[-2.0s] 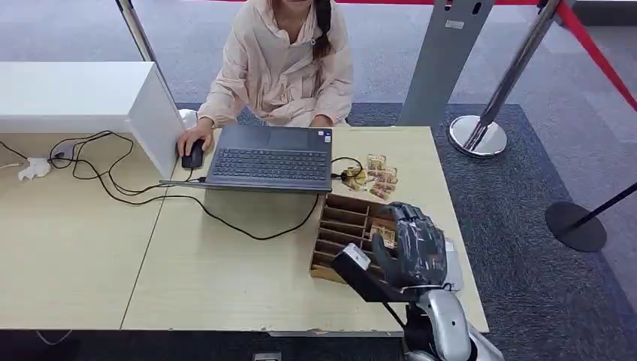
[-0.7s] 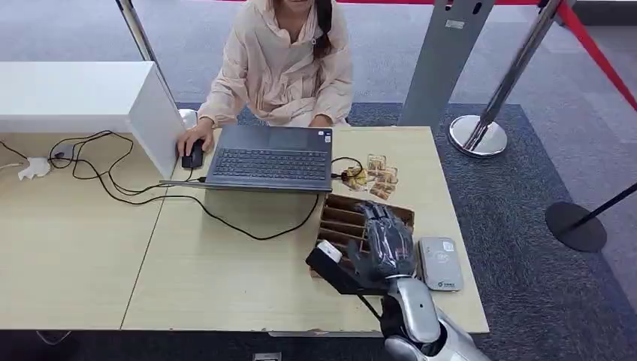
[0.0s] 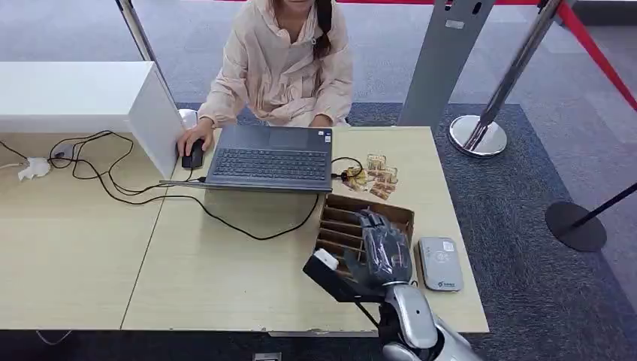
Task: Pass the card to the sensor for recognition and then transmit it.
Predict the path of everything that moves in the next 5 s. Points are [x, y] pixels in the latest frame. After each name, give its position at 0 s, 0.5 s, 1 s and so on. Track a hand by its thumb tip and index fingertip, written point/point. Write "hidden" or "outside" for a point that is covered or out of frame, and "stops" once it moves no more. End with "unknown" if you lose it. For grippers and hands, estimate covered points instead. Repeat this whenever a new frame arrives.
five-fingered robot hand: [347, 251]/[357, 213] [350, 255]/[357, 223] [357, 253]/[363, 227] [360, 253]/[364, 226] [362, 252]/[365, 225] [366, 251]/[372, 221] [371, 249]/[379, 217] [374, 248]/[382, 218] [376, 246]/[381, 226] [378, 245]/[379, 232] [377, 243]/[378, 230]

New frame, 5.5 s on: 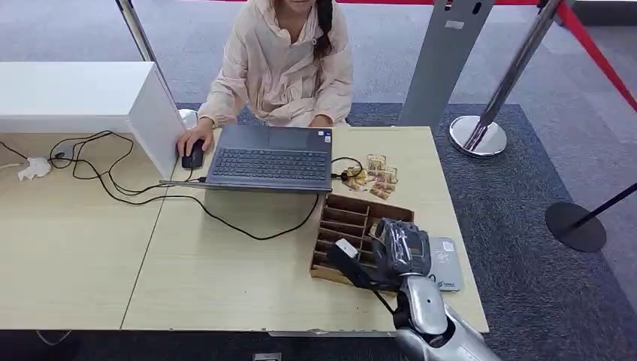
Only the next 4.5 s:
small yellow-brown picture card: [382, 231] [377, 223] [371, 215] [373, 200] [393, 139] hidden hidden hidden hidden [386, 180]
five-fingered robot hand: [375, 241]/[376, 228] [371, 233]/[372, 220] [367, 226]/[369, 213] [369, 212]/[371, 201] [389, 151]/[392, 137] [389, 134]/[392, 119] [373, 141]/[383, 98] [357, 149]/[373, 78] [398, 189]/[412, 126] [439, 229]/[451, 175]
human hand on the right: [312, 128]/[317, 133] [327, 111]/[331, 116] [343, 95]/[346, 99] [363, 132]/[364, 140] [385, 130]/[378, 149] [395, 116]/[393, 129] outside outside outside [373, 176]/[388, 184]

